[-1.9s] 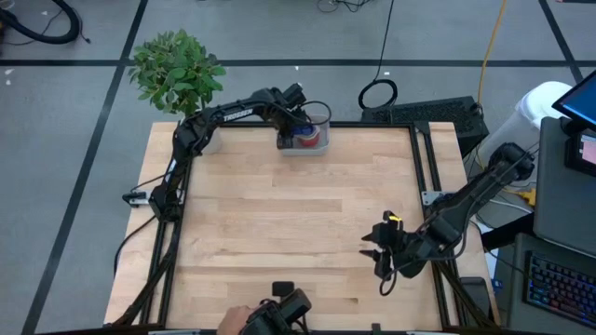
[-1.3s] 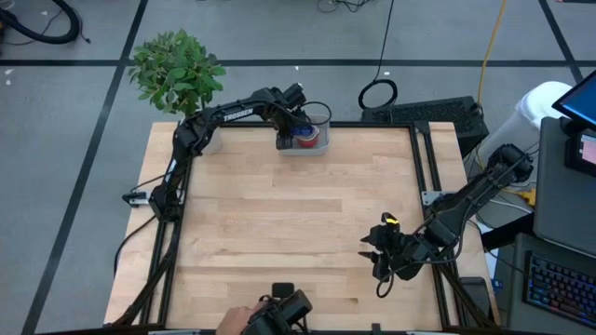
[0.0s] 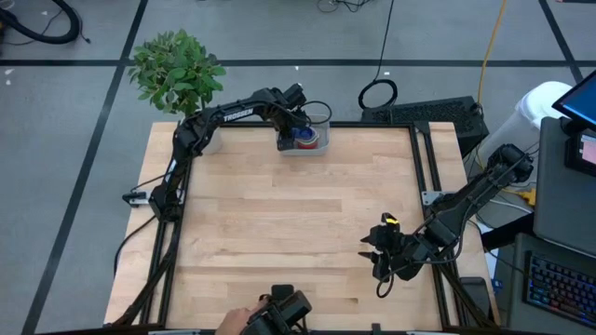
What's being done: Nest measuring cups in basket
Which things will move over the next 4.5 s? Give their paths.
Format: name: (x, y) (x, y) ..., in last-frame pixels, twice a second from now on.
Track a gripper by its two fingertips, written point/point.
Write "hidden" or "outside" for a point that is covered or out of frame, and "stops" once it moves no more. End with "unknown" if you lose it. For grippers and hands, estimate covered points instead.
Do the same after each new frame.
robot's left gripper: (290, 129)/(291, 142) (291, 124)/(291, 137) (280, 102)/(281, 116) (232, 150)/(232, 160) (223, 176)/(223, 185) (236, 178)/(236, 186) (238, 180)/(238, 188) (239, 179)/(239, 187) (241, 194)/(241, 194) (241, 196)/(241, 196)
robot's right gripper: (359, 253)/(361, 242) (359, 252)/(361, 241) (372, 221)/(374, 209) (390, 204)/(390, 192) (388, 200)/(389, 190) (382, 197)/(383, 187) (373, 202)/(373, 192) (372, 197)/(373, 188) (371, 197)/(372, 189) (371, 198)/(371, 198)

